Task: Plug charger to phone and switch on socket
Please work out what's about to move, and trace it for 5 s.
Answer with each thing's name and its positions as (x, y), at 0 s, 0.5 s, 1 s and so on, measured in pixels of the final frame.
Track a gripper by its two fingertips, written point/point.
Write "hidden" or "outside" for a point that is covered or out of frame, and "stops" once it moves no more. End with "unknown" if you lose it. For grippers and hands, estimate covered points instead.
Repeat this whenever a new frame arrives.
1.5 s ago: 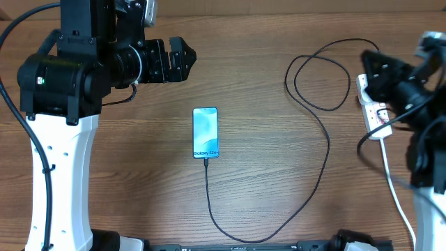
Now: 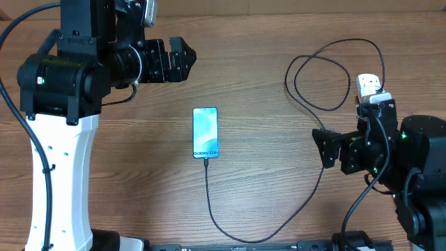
robot's left gripper: (154, 60)/(193, 56) (154, 60)/(193, 56) (154, 60)/(193, 56) (154, 60)/(193, 56) (154, 60)/(193, 56) (154, 60)/(193, 56) (154, 60)/(193, 56) (154, 60)/(193, 56) (152, 61)/(192, 57) (139, 118)/(179, 116) (127, 132)/(168, 136)
robot's right gripper: (316, 133)/(357, 122) (313, 126)/(354, 114) (309, 140)/(348, 127) (306, 145)/(344, 131) (303, 146)/(340, 133) (300, 149)/(335, 136) stops

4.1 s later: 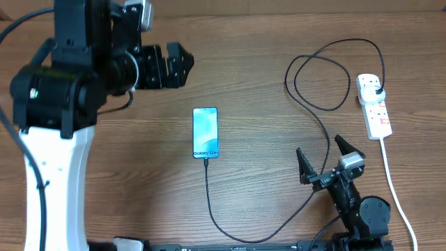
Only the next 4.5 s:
robot's left gripper: (150, 66)/(190, 62) (136, 122)/(176, 120) (129, 134)/(169, 141) (129, 142)/(167, 152) (125, 144)/(163, 153) stops

